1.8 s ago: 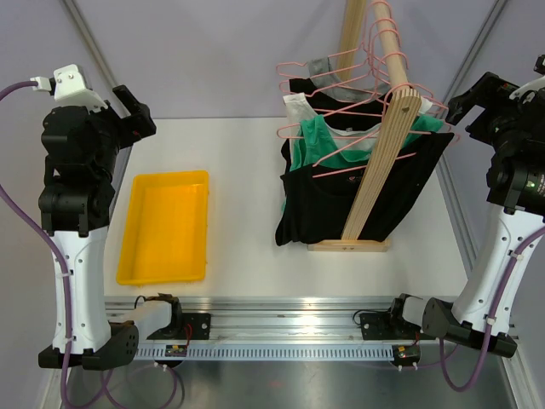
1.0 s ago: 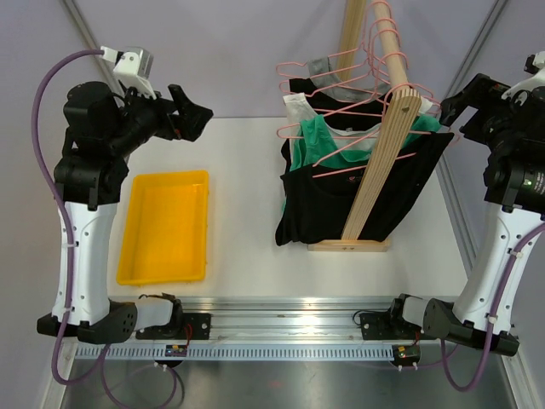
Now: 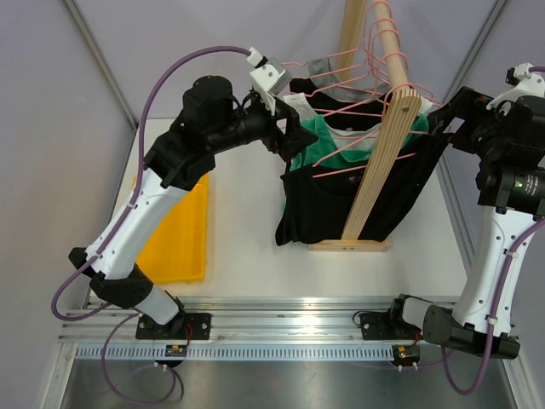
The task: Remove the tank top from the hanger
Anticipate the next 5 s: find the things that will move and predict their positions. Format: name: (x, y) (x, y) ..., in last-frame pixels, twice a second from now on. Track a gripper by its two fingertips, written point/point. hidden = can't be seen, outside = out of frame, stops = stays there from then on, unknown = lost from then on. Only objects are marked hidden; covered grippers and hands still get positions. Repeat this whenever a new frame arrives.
black tank top: (358, 196) (358, 196) (355, 194) (352, 192) (347, 191) (334, 192) (340, 189) (331, 187) (314, 186) (297, 189) (285, 213)
pink wire hanger: (386, 140) (386, 140) (381, 136) (376, 129) (369, 127) (351, 134) (358, 124) (335, 127) (294, 139) (256, 151) (244, 188)
green tank top: (353, 166) (353, 166) (353, 165) (352, 162) (350, 160) (344, 160) (346, 159) (346, 158) (347, 158) (350, 158) (347, 162)
wooden clothes rack: (371, 128) (371, 128) (371, 128) (371, 128) (369, 128) (360, 129) stops
robot's left gripper: (296, 112)/(317, 136) (322, 129)/(340, 152) (338, 147)/(345, 156) (346, 152)/(347, 153) (338, 144)/(339, 145) (318, 153)/(318, 154) (326, 146)/(326, 146) (310, 147)/(310, 148) (271, 154)/(272, 155) (224, 175)/(225, 175) (218, 218)/(219, 219)
robot's right gripper: (431, 116)/(466, 127) (432, 116)/(468, 127) (431, 120)/(467, 131) (432, 122)/(468, 134) (432, 124)/(467, 135) (431, 123)/(467, 134) (429, 123)/(465, 133) (428, 124)/(464, 134) (416, 129)/(451, 136) (415, 137)/(452, 141) (410, 165)/(448, 164)

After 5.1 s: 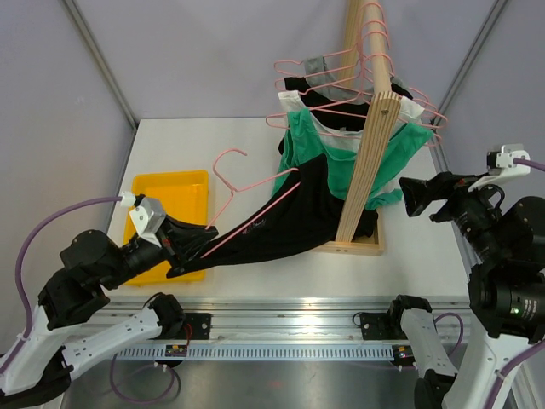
black tank top: (283, 222) (285, 230) (289, 234) (290, 234) (290, 233) (290, 233) (288, 233) (287, 233) (285, 233) (284, 233) (281, 230)
pink wire hanger: (244, 202) (250, 211) (256, 214) (257, 213) (256, 212) (258, 210) (257, 208) (255, 206) (251, 207) (249, 209) (239, 213)
robot's left gripper: (218, 230)/(218, 230) (222, 239)/(222, 239) (231, 239)/(232, 240) (237, 236)/(237, 237) (233, 235)/(233, 236) (237, 233)/(238, 234) (235, 231)/(235, 232) (234, 230)/(234, 231) (230, 231)/(230, 231) (229, 233)/(229, 234) (217, 240)/(218, 240)
robot's right gripper: (403, 177)/(440, 173) (386, 195)/(416, 184) (372, 185)/(395, 170) (395, 171)/(428, 144) (399, 89)/(428, 69) (426, 62)/(470, 47) (525, 12)/outside (275, 47)/(327, 23) (272, 103)/(321, 77) (300, 186)/(339, 169) (291, 209)/(325, 196)

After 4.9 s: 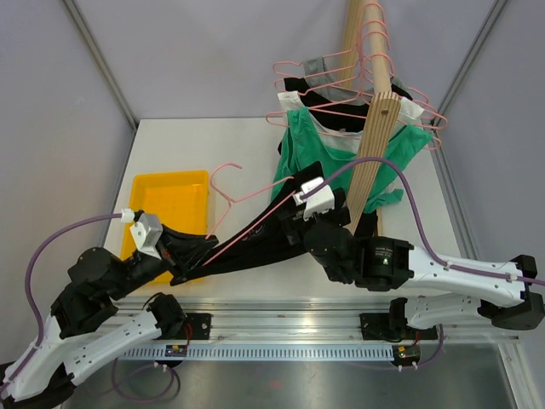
black tank top: (281, 230) (277, 231) (274, 232) (274, 233) (273, 234) (275, 238) (279, 244) (279, 250) (279, 255) (277, 259) (274, 262)
pink wire hanger: (239, 213) (233, 217) (233, 221) (233, 226) (208, 219) (190, 203) (195, 181) (204, 166) (214, 151) (244, 165) (276, 181)
robot's left gripper: (218, 238)/(218, 239) (213, 245)/(213, 246) (211, 248)/(211, 249) (210, 254)/(211, 255) (195, 263)/(195, 264) (189, 264)/(189, 264) (199, 230)/(199, 230) (206, 210)/(206, 210) (218, 197)/(218, 198) (212, 201)/(213, 202) (239, 224)/(239, 225)
robot's right gripper: (290, 212)/(324, 197) (296, 193)/(327, 184) (303, 186)/(304, 185) (307, 179)/(307, 179) (309, 166)/(309, 166) (305, 174)/(305, 174) (273, 210)/(273, 210) (260, 231)/(260, 231) (259, 236)/(259, 236) (262, 244)/(297, 226) (343, 203)/(384, 194)

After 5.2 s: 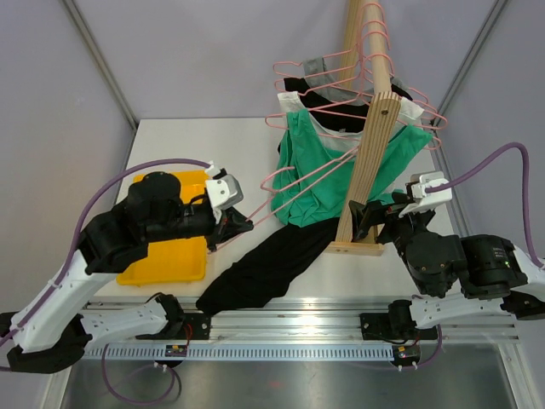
pink wire hanger: (291, 189) (302, 179) (327, 144) (339, 127) (361, 130) (378, 142) (378, 150) (367, 153) stops
robot's left gripper: (254, 226)/(254, 226) (272, 204)/(272, 205) (283, 163)/(284, 164) (300, 148)/(300, 149) (328, 158)/(328, 158) (336, 156)/(336, 157) (341, 169)/(341, 170) (328, 162)/(334, 181) (312, 132)/(329, 168) (224, 142)/(258, 166) (240, 209)/(272, 222)
robot's right gripper: (351, 201)/(391, 192) (362, 202)/(402, 194) (374, 203)/(413, 195) (383, 203)/(422, 197) (387, 204)/(426, 198) (393, 206)/(430, 200) (391, 207)/(429, 202) (389, 208)/(427, 202) (384, 209)/(423, 203) (380, 211)/(418, 205) (380, 213)/(417, 207)

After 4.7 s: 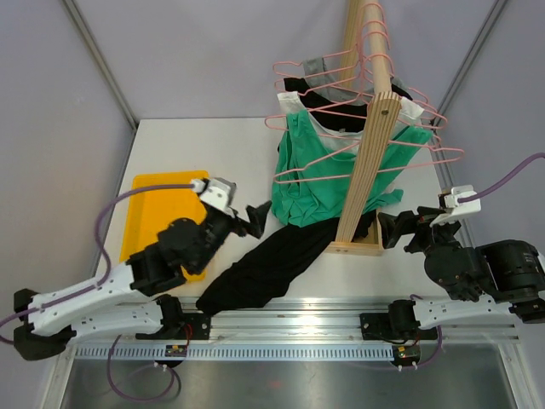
black tank top: (272, 263) (272, 263) (272, 263) (274, 263) (276, 263) (280, 252) (271, 237) (241, 213) (174, 199) (149, 193) (156, 198)
green tank top: (340, 173) (340, 173) (340, 173) (340, 173) (340, 173) (337, 171) (333, 171) (328, 172) (325, 182) (324, 187) (324, 187)
robot's left gripper: (235, 184)/(269, 200) (248, 215)/(280, 227) (262, 243)/(289, 257) (276, 252)/(300, 268) (290, 258)/(291, 258) (282, 238)/(283, 239) (244, 220)/(245, 221) (200, 182)/(201, 183) (131, 125)/(132, 125) (113, 134)/(114, 134) (95, 132)/(96, 131)
robot's right gripper: (379, 213)/(417, 206) (377, 216)/(415, 209) (375, 217)/(412, 212) (374, 218)/(410, 213) (374, 219)/(410, 214) (372, 220)/(408, 216) (372, 220)/(408, 216) (372, 220)/(408, 216) (374, 220)/(410, 216) (368, 221)/(405, 215) (364, 221)/(400, 215)

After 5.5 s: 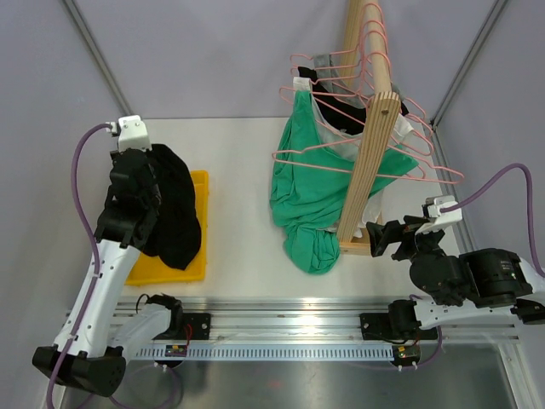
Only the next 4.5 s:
black tank top: (163, 209) (169, 219) (172, 227) stops
robot's left gripper: (136, 154)/(137, 153) (149, 191)/(150, 190) (135, 197)/(168, 187) (143, 190)/(176, 181) (166, 146)/(199, 148) (222, 90)/(248, 115) (277, 82)/(289, 120) (306, 79)/(309, 116) (323, 81)/(325, 114) (339, 92)/(340, 117)
robot's right gripper: (367, 222)/(403, 216) (365, 223)/(401, 216) (360, 226)/(396, 218) (364, 224)/(400, 217) (377, 218)/(413, 213) (387, 208)/(424, 203) (384, 208)/(421, 204) (373, 211)/(410, 207) (376, 208)/(413, 206) (382, 209)/(417, 208)

